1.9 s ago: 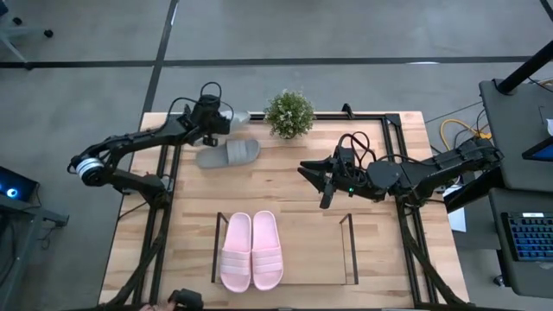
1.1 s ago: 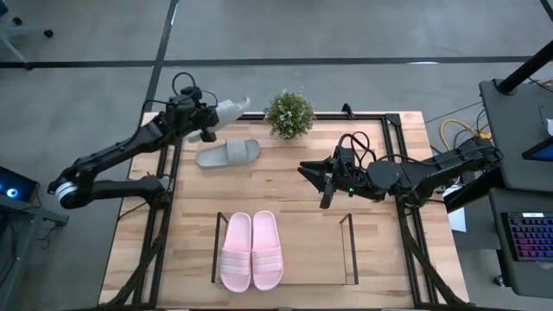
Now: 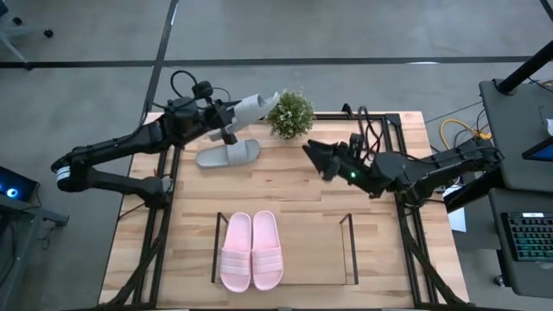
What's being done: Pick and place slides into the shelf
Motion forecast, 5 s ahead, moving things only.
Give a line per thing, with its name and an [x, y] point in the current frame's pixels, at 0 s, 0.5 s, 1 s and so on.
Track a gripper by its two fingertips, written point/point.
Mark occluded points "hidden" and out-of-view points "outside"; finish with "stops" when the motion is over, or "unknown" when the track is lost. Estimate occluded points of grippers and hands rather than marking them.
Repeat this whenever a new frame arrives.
grey slide sandal: [244, 115] [262, 111] [276, 117] [277, 117] [280, 117] [278, 117] [280, 116] [287, 108] [299, 103] [299, 119] [296, 169]
robot's left gripper: [240, 100]/[240, 100] [256, 96]/[256, 96] [271, 104]/[271, 104] [275, 105]/[275, 105] [278, 109]/[278, 109] [280, 114]/[280, 114] [279, 113]/[281, 116] [277, 113]/[279, 119] [272, 116]/[275, 122] [254, 127]/[256, 135] [255, 155]/[254, 163]
robot's right gripper: [303, 144]/[308, 140] [305, 120]/[309, 124] [305, 113]/[311, 117] [307, 108]/[312, 113] [308, 110]/[312, 113] [307, 114]/[307, 115] [309, 113]/[310, 113] [318, 106]/[319, 107] [335, 99]/[336, 100] [334, 107]/[335, 107] [320, 138]/[320, 138]

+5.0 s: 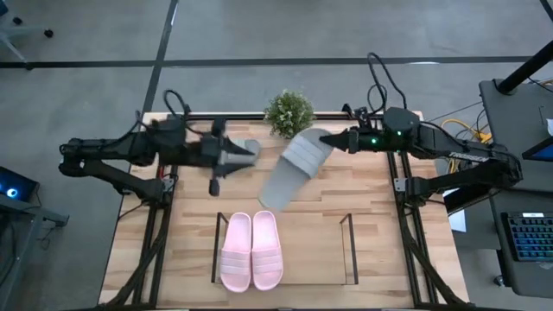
grey slide sandal: [296, 169] [305, 180] [306, 167] [306, 155] [307, 150] [307, 150] [307, 150] [307, 149] [307, 150] [308, 159] [308, 179]
robot's left gripper: [255, 155]/[254, 163] [274, 160]/[276, 168] [271, 170]/[273, 177] [275, 189]/[276, 194] [274, 187]/[278, 199] [281, 189]/[283, 197] [286, 182]/[287, 190] [278, 188]/[284, 198] [242, 160]/[257, 180] [260, 177]/[249, 197] [273, 134]/[264, 139]
robot's right gripper: [320, 138]/[320, 138] [319, 143]/[319, 144] [320, 123]/[321, 123] [321, 123]/[321, 123] [323, 120]/[323, 120] [322, 119]/[322, 119] [322, 119]/[322, 120] [323, 118]/[323, 118] [323, 119]/[323, 120] [323, 122]/[323, 122] [318, 141]/[318, 141]

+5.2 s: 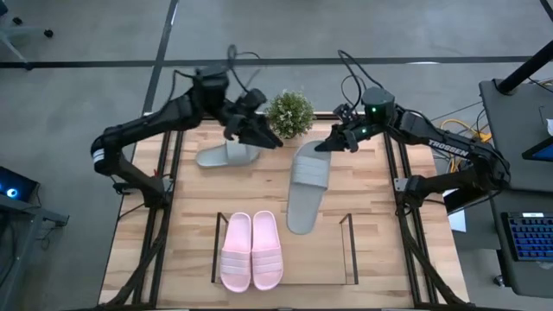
grey slide sandal: [308, 187] [304, 191] [303, 195] [300, 198] [296, 200] [288, 197] [288, 197] [289, 197] [289, 200] [290, 202] [294, 209]
robot's left gripper: [281, 144]/[275, 146] [290, 161]/[285, 160] [291, 159]/[287, 163] [291, 158]/[288, 163] [288, 164]/[286, 170] [286, 174]/[282, 180] [283, 179]/[279, 184] [285, 182]/[283, 185] [284, 184]/[284, 184] [284, 183]/[284, 183] [288, 194]/[288, 194]
robot's right gripper: [315, 148]/[314, 148] [308, 153]/[308, 153] [306, 159]/[306, 159] [304, 161]/[304, 161] [297, 163]/[297, 163] [289, 160]/[289, 160] [288, 158]/[288, 158] [288, 159]/[288, 159] [288, 155]/[288, 155] [291, 140]/[292, 137] [316, 115]/[317, 108]

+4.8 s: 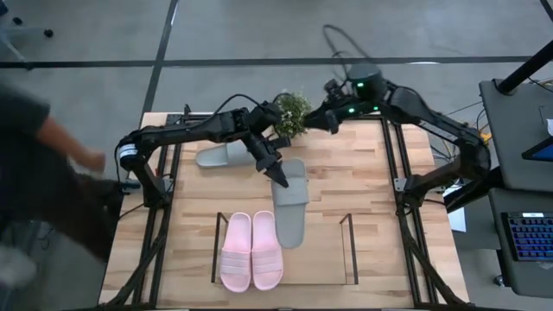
grey slide sandal: [290, 203] [299, 218] [301, 237] [302, 243] [299, 245] [297, 246] stops
robot's left gripper: [287, 186]/[287, 186] [297, 200]/[297, 200] [302, 223]/[302, 223] [301, 230]/[301, 230] [297, 233]/[297, 233] [293, 230]/[293, 230] [291, 229]/[291, 232] [288, 228]/[288, 232] [281, 221]/[281, 226] [282, 205]/[281, 212] [261, 131]/[267, 145]
robot's right gripper: [301, 124]/[303, 119] [333, 114]/[335, 107] [331, 119]/[334, 113] stops

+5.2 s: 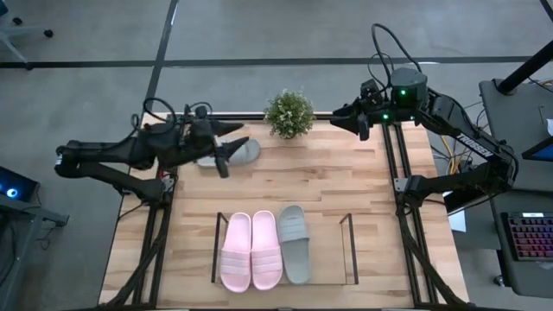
robot's left gripper: [245, 125]/[250, 136] [236, 132]/[236, 132] [222, 126]/[222, 127] [213, 130]/[214, 131] [218, 150]/[219, 161] [220, 157]/[219, 170] [228, 154]/[224, 164] [227, 149]/[223, 160] [232, 151]/[228, 161] [240, 145]/[236, 154] [240, 142]/[240, 143]
robot's right gripper: [330, 122]/[332, 114] [325, 128]/[326, 120] [298, 134]/[300, 128] [269, 133]/[270, 129] [273, 128]/[274, 123] [275, 133]/[276, 128] [282, 131]/[282, 126] [292, 126]/[291, 121] stops

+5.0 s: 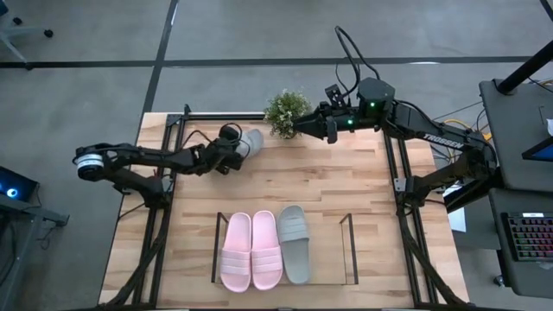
grey slide sandal: [235, 149] [229, 144] [240, 139] [251, 133] [259, 133] [265, 137] [267, 138] [267, 137] [270, 128] [276, 123] [298, 138]
robot's left gripper: [240, 142]/[240, 143] [231, 139]/[231, 139] [235, 130]/[235, 130] [251, 126]/[251, 126] [258, 131]/[258, 131] [266, 133]/[266, 133] [266, 133]/[266, 133] [266, 134]/[266, 134] [263, 129]/[265, 134] [251, 122]/[256, 130] [252, 140]/[255, 151]
robot's right gripper: [293, 127]/[293, 122] [294, 125]/[295, 121] [292, 126]/[296, 125] [285, 129]/[290, 129] [287, 121]/[293, 120] [285, 122]/[292, 121] [289, 123]/[291, 122] [290, 122]/[291, 122] [292, 114]/[293, 114] [305, 105]/[305, 105] [323, 103]/[324, 103]

